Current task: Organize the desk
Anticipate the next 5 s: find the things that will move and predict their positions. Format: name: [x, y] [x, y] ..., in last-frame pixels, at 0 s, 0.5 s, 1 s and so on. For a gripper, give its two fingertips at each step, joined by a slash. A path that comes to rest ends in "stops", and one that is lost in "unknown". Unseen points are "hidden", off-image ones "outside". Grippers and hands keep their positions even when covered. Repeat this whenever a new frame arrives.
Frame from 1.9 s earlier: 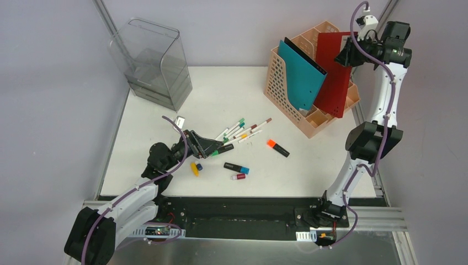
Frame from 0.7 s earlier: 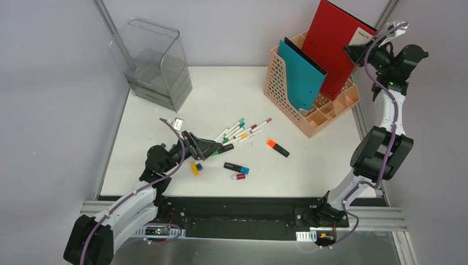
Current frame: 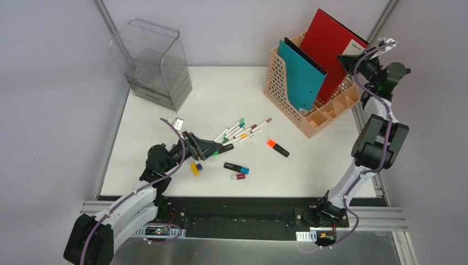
red folder: [332, 56] [326, 63] [323, 67] [319, 70] stops
robot's left gripper: [216, 142]/[221, 144] [216, 142]/[221, 144] [215, 142]/[221, 144] [215, 144]/[221, 145] [212, 143]/[221, 144] [208, 142]/[221, 142] [197, 118]/[213, 119] [172, 91]/[187, 87] [163, 82]/[175, 77] [162, 80]/[172, 77] [170, 77]/[170, 77]
robot's right gripper: [339, 55]/[341, 54] [333, 62]/[335, 61] [330, 68]/[332, 67] [331, 70]/[344, 64] [331, 88]/[348, 81] [314, 123]/[326, 118] [306, 138]/[317, 130] [304, 140]/[316, 132] stops

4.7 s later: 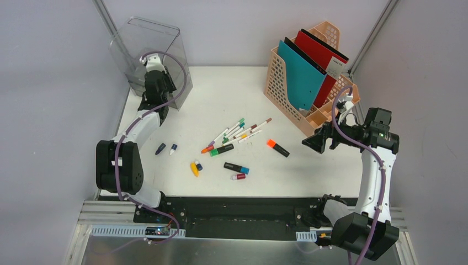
clear lidded organizer box: [152, 62] [162, 67] [173, 71] [185, 76] stops
robot's left gripper: [165, 79]/[169, 77] [172, 77]/[172, 77] [204, 80]/[204, 80] [224, 79]/[227, 79] [222, 93]/[236, 96] [218, 118]/[231, 123] [212, 133]/[225, 137] [215, 143]/[227, 146] [224, 150]/[237, 156] [221, 148]/[232, 157] [220, 146]/[229, 154]

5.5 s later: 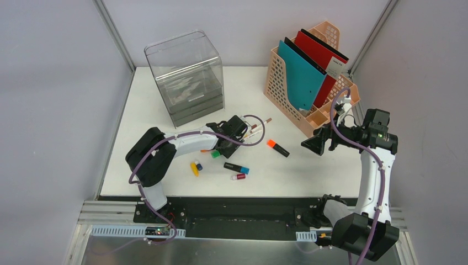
green-capped black highlighter: [223, 150] [224, 151] [230, 146] [238, 141] [254, 135] [274, 132] [285, 133] [286, 134] [285, 136] [284, 140] [284, 141]
robot's left gripper: [221, 148]/[227, 153] [224, 150]/[227, 153] [226, 151]/[229, 153] [236, 142]/[239, 143] [253, 129]/[257, 129] [274, 134]/[278, 133] [284, 133]/[287, 132] [286, 131]/[290, 130] [284, 132]/[292, 131] [257, 126]/[272, 132] [217, 116]/[232, 118]
robot's right gripper: [302, 143]/[313, 133] [302, 143]/[313, 133] [301, 143]/[311, 133] [297, 147]/[303, 137] [291, 149]/[296, 138] [282, 146]/[289, 137] [282, 142]/[290, 135] [286, 137]/[287, 136] [285, 140]/[286, 139] [285, 146]/[286, 144] [285, 147]/[286, 146]

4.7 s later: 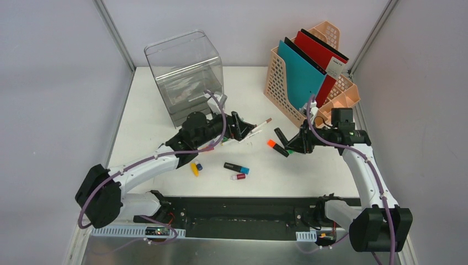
green-capped black highlighter: [284, 141] [284, 141] [284, 141] [284, 141] [284, 141] [284, 141] [282, 141] [276, 139] [258, 122] [231, 95] [215, 78]
robot's left gripper: [239, 119]/[253, 126] [203, 116]/[216, 112] [192, 112]/[198, 103] [191, 106]/[193, 101] [191, 100]/[193, 94] [191, 101]/[193, 96] [190, 97]/[190, 97] [189, 98]/[189, 98] [190, 95]/[190, 95] [190, 85]/[190, 85] [190, 78]/[190, 78]
robot's right gripper: [285, 147]/[286, 145] [285, 147]/[286, 146] [285, 147]/[286, 146] [285, 148]/[286, 146] [285, 148]/[286, 146] [285, 148]/[286, 146] [285, 148]/[286, 146] [283, 148]/[283, 147] [261, 128]/[262, 127] [230, 101]/[231, 101] [215, 82]/[216, 83]

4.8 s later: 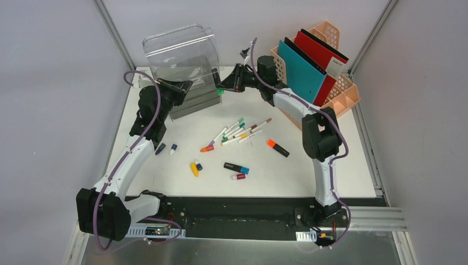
green-capped black highlighter: [218, 81] [209, 73] [200, 73] [195, 76] stops
robot's left gripper: [190, 81]/[190, 81] [189, 76]/[189, 76] [189, 76]/[189, 76] [189, 76]/[189, 76] [188, 74]/[188, 74] [199, 106]/[207, 101] [230, 144]/[241, 150] [233, 156]/[241, 169] [232, 159]/[236, 171] [233, 160]/[236, 166] [236, 159]/[237, 161]
robot's right gripper: [218, 86]/[218, 87] [210, 73]/[211, 75] [204, 70]/[209, 78] [206, 76]/[211, 85] [219, 92]/[224, 95] [247, 127]/[250, 118] [278, 147]/[281, 133] [279, 149]/[283, 134] stops

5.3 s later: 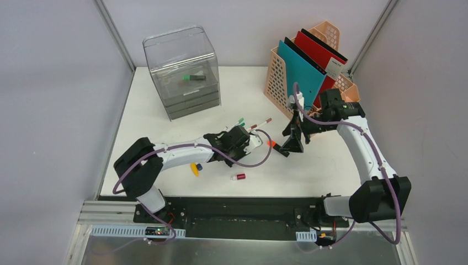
blue-capped black highlighter: [237, 158] [243, 151] [252, 144] [255, 142] [257, 143] [257, 143] [258, 143] [258, 144] stops
robot's left gripper: [234, 158]/[235, 160] [240, 153]/[242, 155] [252, 146]/[254, 147] [255, 145]/[257, 147] [257, 146]/[259, 147] [256, 147]/[258, 148] [256, 147]/[258, 148] [256, 148]/[258, 149] [248, 143]/[260, 153] [206, 119]/[220, 120] [190, 110]/[196, 101]
robot's right gripper: [280, 149]/[283, 135] [275, 142]/[277, 133] [260, 140]/[264, 136] [257, 138]/[263, 136] [255, 138]/[261, 137] [255, 138]/[261, 137] [254, 140]/[259, 139] [256, 140]/[257, 140] [256, 142]/[257, 141] stops

